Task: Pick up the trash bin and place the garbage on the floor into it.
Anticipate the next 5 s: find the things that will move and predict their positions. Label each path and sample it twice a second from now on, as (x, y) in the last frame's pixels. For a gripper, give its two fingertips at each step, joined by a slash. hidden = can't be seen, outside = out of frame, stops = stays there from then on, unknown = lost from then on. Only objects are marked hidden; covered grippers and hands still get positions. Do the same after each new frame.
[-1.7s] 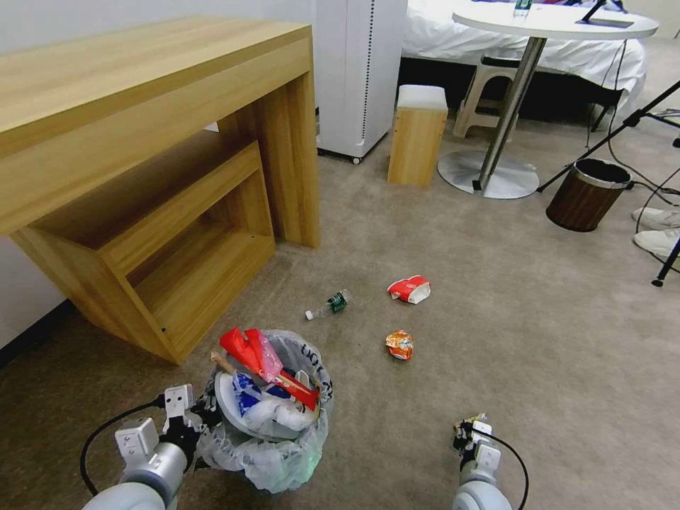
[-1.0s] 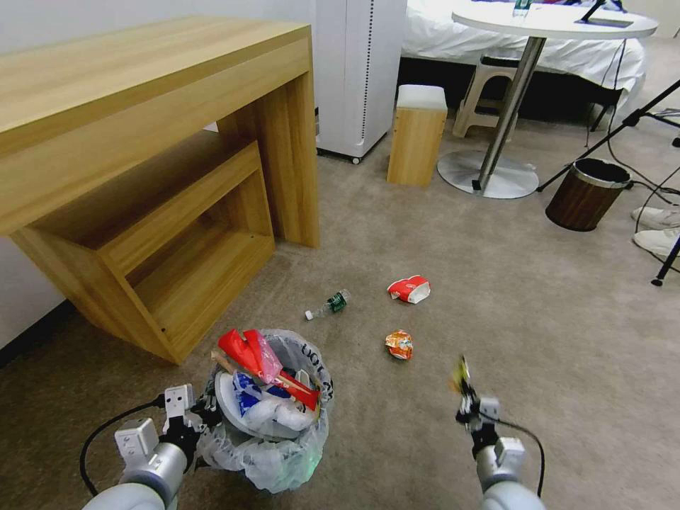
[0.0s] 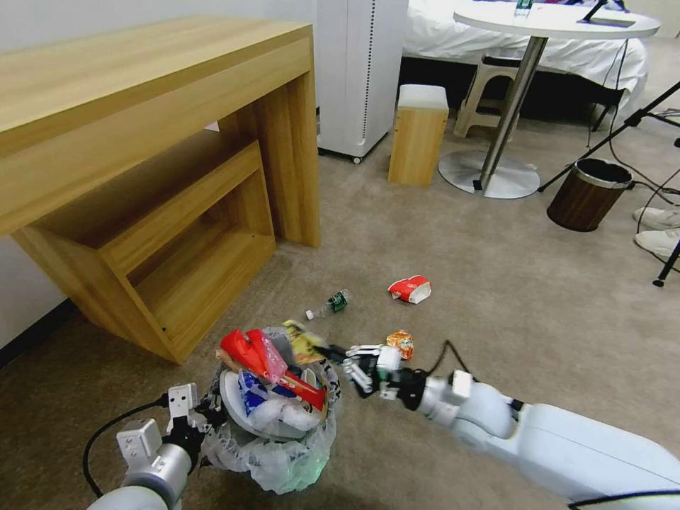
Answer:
yellow snack wrapper: (303, 342) (289, 367) (280, 388) (285, 391) (287, 391) (288, 391) (290, 393) (290, 394) stops
robot's right gripper: (320, 347)/(319, 348) (283, 388)/(283, 388) (292, 383)/(286, 401) (311, 344)/(291, 388) (400, 267)/(364, 285) (509, 262)/(464, 260) (534, 289)/(486, 286) (534, 292)/(486, 289) (531, 294)/(483, 291) (529, 294)/(481, 293) (525, 294)/(478, 293)

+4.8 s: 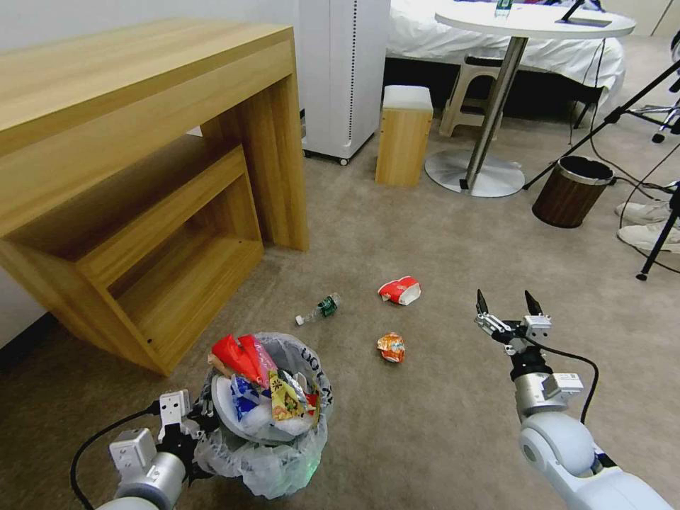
orange snack wrapper: (391, 347) (393, 360) (395, 372) (397, 383) (399, 392) (399, 395) (399, 395) (399, 395) (399, 395) (398, 393) (389, 349)
clear plastic bottle with green label: (320, 309) (319, 320) (319, 330) (319, 339) (320, 345) stops
crushed red paper cup: (399, 291) (402, 300) (404, 308) (406, 316) (407, 322) stops
robot's right gripper: (526, 294)/(479, 292) (523, 294)/(476, 293) (518, 294)/(472, 292) (514, 295)/(469, 294) (475, 327)/(438, 323) (462, 383)/(425, 382) (455, 391)/(420, 389) (436, 390)/(403, 392) (424, 391)/(391, 394) (410, 394)/(394, 396) (414, 385)/(404, 387)

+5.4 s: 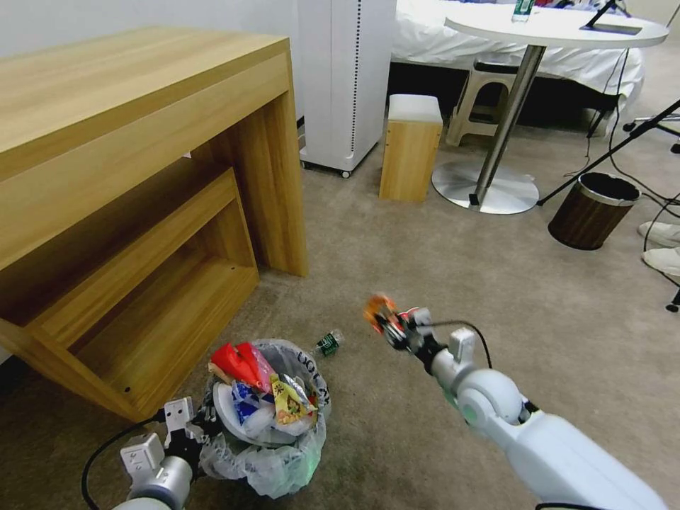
trash bin with plastic liner: (266, 418) (266, 415) (265, 412) (266, 413) (266, 414) (265, 417) (261, 422) (248, 426) stops
yellow snack wrapper: (291, 399) (292, 396) (291, 391) (292, 389) (294, 389) (298, 393) (295, 398) (282, 400) (276, 400) (279, 401) (281, 403)
orange snack wrapper: (381, 315) (278, 299) (259, 376) (265, 389) (272, 412) (278, 441) (274, 445) (261, 449) stops
robot's left gripper: (218, 396)/(219, 396) (219, 393)/(219, 393) (219, 392)/(219, 392) (219, 392)/(219, 392) (219, 393)/(219, 393) (218, 395)/(219, 395) (214, 400)/(214, 400) (202, 408)/(203, 408) (189, 408)/(190, 408) (193, 408)/(194, 408) (198, 407)/(198, 407)
robot's right gripper: (387, 314)/(377, 317) (276, 305)/(267, 317) (265, 369)/(256, 382) (270, 386)/(261, 398) (277, 380)/(256, 407) (292, 337)/(258, 371) (326, 287)/(290, 310) (380, 250)/(345, 259) (472, 246)/(431, 247) (493, 282)/(451, 281) (503, 286)/(459, 286)

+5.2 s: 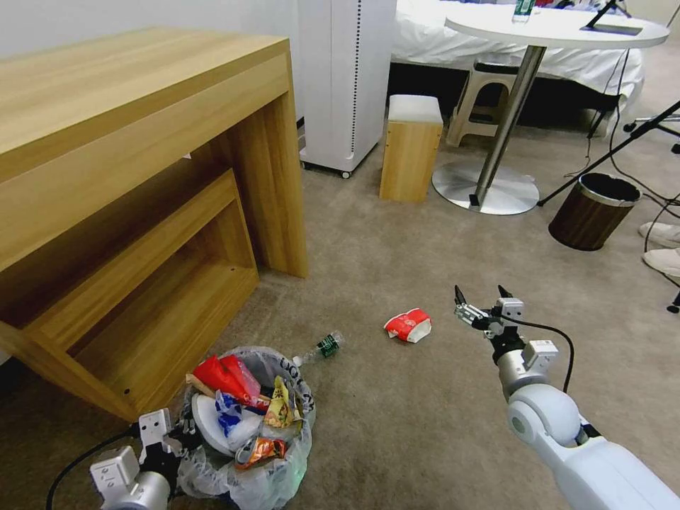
trash bin with plastic liner: (246, 428) (245, 428) (238, 424) (222, 417) (216, 411) (219, 413) (223, 417) (227, 419) (231, 421) stops
yellow snack wrapper: (282, 404) (280, 402) (273, 398) (258, 390) (252, 385) (255, 387) (259, 390) (263, 393) (266, 394) stops
orange snack wrapper: (260, 453) (259, 451) (252, 445) (236, 435) (230, 429) (233, 431) (238, 434) (242, 436) (245, 438) stops
clear plastic bottle with green label: (320, 347) (319, 362) (319, 372) stops
crushed red paper cup: (408, 325) (410, 336) (412, 344) stops
robot's left gripper: (198, 408)/(198, 408) (196, 409)/(196, 409) (190, 404)/(191, 404) (174, 397)/(174, 397) (168, 393)/(168, 393) (168, 393)/(168, 393) (173, 400)/(173, 399) (179, 403)/(179, 403) (184, 406)/(184, 406) stops
robot's right gripper: (501, 287)/(457, 287) (495, 286)/(452, 287) (489, 281)/(446, 283) (483, 281)/(440, 284) (478, 285)/(436, 289) (470, 287)/(429, 291) (431, 315)/(398, 306) (375, 343)/(347, 324) (363, 361)/(337, 342) (348, 363)/(322, 346) (339, 371)/(314, 356)

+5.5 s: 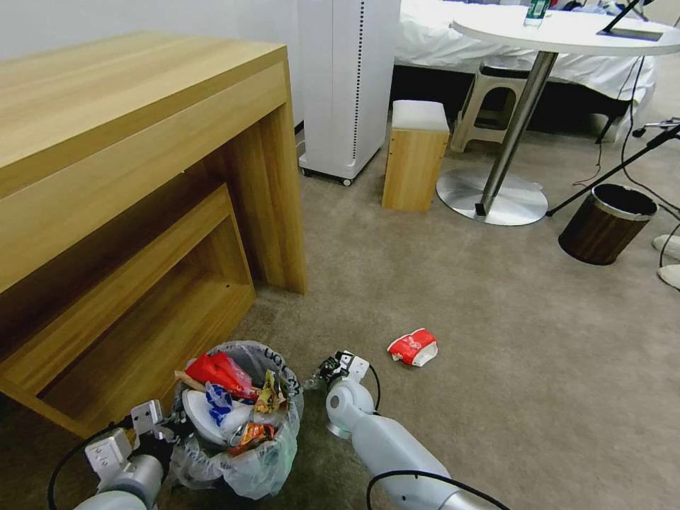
yellow snack wrapper: (271, 393) (274, 392) (277, 391) (280, 392) (281, 395) (283, 398) (285, 401) (283, 402) (279, 404) stops
clear plastic bottle with green label: (322, 376) (351, 316) (333, 298) (275, 349) (264, 382) (260, 378) (256, 375) (254, 377) (250, 379) stops
crushed red paper cup: (413, 347) (413, 347) (413, 347) (413, 347) (413, 347) (413, 347) (413, 347) (413, 347) (408, 346) (384, 342) (370, 342)
robot's right gripper: (337, 370)/(327, 365) (362, 334)/(360, 333) (345, 261)/(345, 261) (269, 344)/(268, 345) (276, 373)/(276, 373) (270, 365)/(263, 376) (280, 352)/(258, 389) (339, 252)/(300, 275) (476, 245)/(430, 248) (492, 263)/(446, 262) (489, 263)/(443, 262)

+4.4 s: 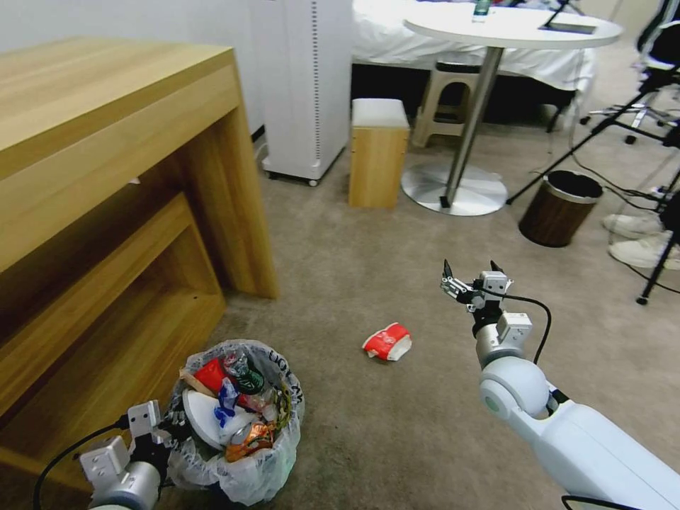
crushed red paper cup: (388, 342) (370, 340) (370, 349) (370, 357) (371, 367) (372, 378) (373, 388) (371, 387) (370, 388) (380, 358) (393, 311)
robot's right gripper: (492, 262)/(446, 261) (488, 263)/(442, 262) (487, 266)/(441, 266) (482, 266)/(437, 267) (479, 270)/(434, 271) (441, 325)/(406, 312) (416, 385)/(385, 364) (396, 389)/(372, 375) (382, 390)/(373, 386) (390, 381)/(390, 381) (387, 271)/(387, 271)

